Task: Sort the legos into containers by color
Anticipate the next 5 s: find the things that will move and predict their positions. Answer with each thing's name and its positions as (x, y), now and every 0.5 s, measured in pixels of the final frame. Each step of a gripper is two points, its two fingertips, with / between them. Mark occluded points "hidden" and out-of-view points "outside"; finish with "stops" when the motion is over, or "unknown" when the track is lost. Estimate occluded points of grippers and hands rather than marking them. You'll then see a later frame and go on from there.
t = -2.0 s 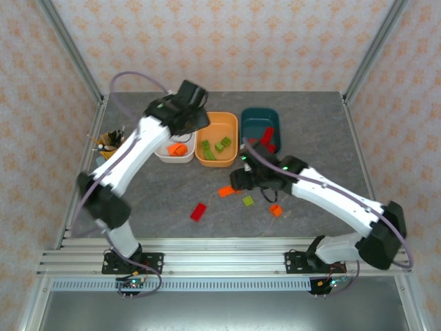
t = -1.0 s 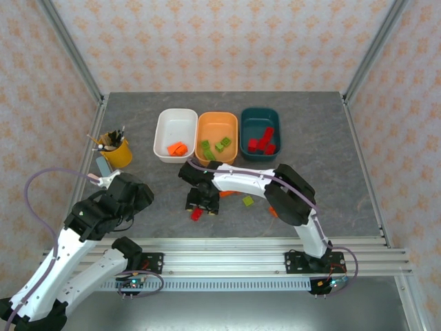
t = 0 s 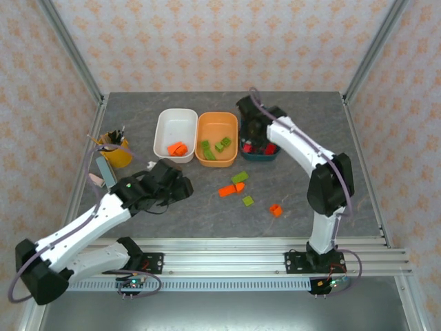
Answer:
small square orange lego brick: (276, 210) (276, 210) (276, 210) (276, 210) (275, 210) (266, 202) (222, 168) (179, 133) (177, 139) stops
robot's left gripper: (174, 193)/(188, 188) (201, 176)/(216, 172) (242, 181)/(258, 183) (260, 203)/(278, 197) (268, 216)/(280, 208) (266, 205)/(272, 201) (190, 139)/(197, 134) (174, 134)/(183, 130) (174, 136)/(186, 130) (175, 139)/(193, 132) (167, 171)/(185, 164)
robot's right gripper: (247, 141)/(252, 143) (257, 126)/(261, 128) (266, 114)/(278, 119) (304, 155)/(319, 162) (313, 166)/(328, 173) (312, 167)/(327, 175) (266, 174)/(280, 178) (244, 173)/(257, 178) (244, 180)/(258, 186) (240, 194)/(258, 195) (245, 201)/(257, 197)

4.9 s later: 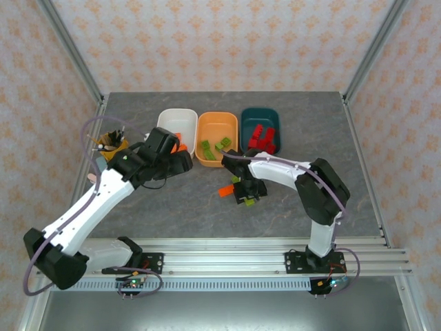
small square green lego brick: (248, 201) (249, 198) hidden hidden (212, 138) stops
long orange lego brick: (227, 190) (227, 190) (227, 190) (227, 190) (227, 190) hidden (227, 190) (227, 192) (221, 185) (208, 166) (195, 148)
robot's left gripper: (169, 168)/(187, 162) (167, 178)/(185, 171) (171, 187)/(189, 182) (173, 191)/(191, 186) (196, 190)/(213, 193) (220, 183)/(229, 193) (222, 187)/(230, 197) (223, 190)/(229, 198) (223, 190)/(227, 196) (200, 150)/(207, 154) (182, 133)/(189, 132)
robot's right gripper: (244, 201)/(258, 197) (247, 199)/(254, 197) (222, 141)/(229, 141) (216, 132)/(227, 132) (225, 123)/(238, 124) (264, 172)/(278, 175) (272, 177)/(285, 182) (272, 178)/(286, 183) (272, 178)/(286, 183) (268, 171)/(281, 175) (246, 158)/(259, 162)

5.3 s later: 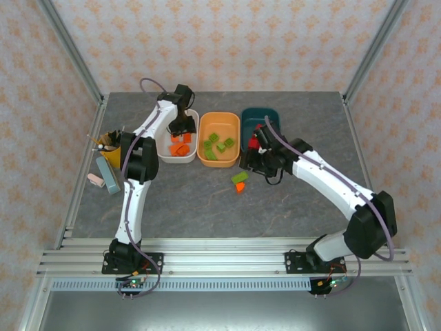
long green lego brick: (240, 177) (240, 177) (240, 177) (240, 178) (242, 178) (234, 154) (226, 135) (224, 133) stops
robot's left gripper: (181, 136)/(190, 134) (172, 121)/(186, 117) (172, 153)/(188, 148) (167, 155)/(183, 149) (169, 159)/(185, 154) (177, 177)/(193, 174) (173, 181)/(187, 177) (175, 180)/(190, 175) (209, 185)/(228, 188) (233, 188)/(251, 197) (230, 186)/(246, 194)
robot's right gripper: (244, 165)/(257, 169) (243, 170)/(257, 175) (241, 171)/(253, 179) (238, 173)/(248, 181) (240, 177)/(245, 181) (241, 149)/(246, 152) (221, 128)/(227, 129) (218, 126)/(230, 128) (246, 127)/(260, 131) (280, 184)/(296, 190) (286, 188)/(301, 196)

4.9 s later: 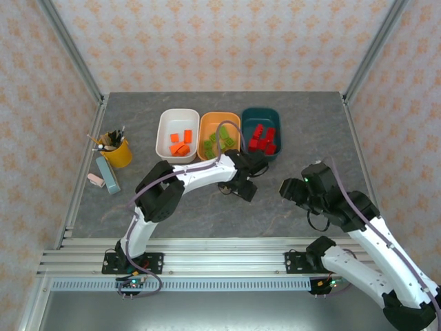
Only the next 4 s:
small sloped orange lego brick: hidden (239, 190) hidden (182, 126) (179, 125) (177, 124) hidden (176, 123) (176, 123)
robot's left gripper: (229, 187)/(246, 196) (234, 188)/(243, 192) (223, 163)/(232, 165) (178, 128)/(187, 127) (172, 125)/(180, 123) (168, 124)/(185, 120) (143, 152)/(169, 145) (120, 177)/(148, 172) (124, 160)/(149, 157)
robot's right gripper: (285, 188)/(300, 195) (286, 189)/(301, 197) (275, 185)/(289, 191) (240, 148)/(252, 155) (230, 132)/(241, 139) (241, 130)/(256, 136) (273, 142)/(298, 150) (293, 159)/(319, 166) (301, 148)/(325, 155)

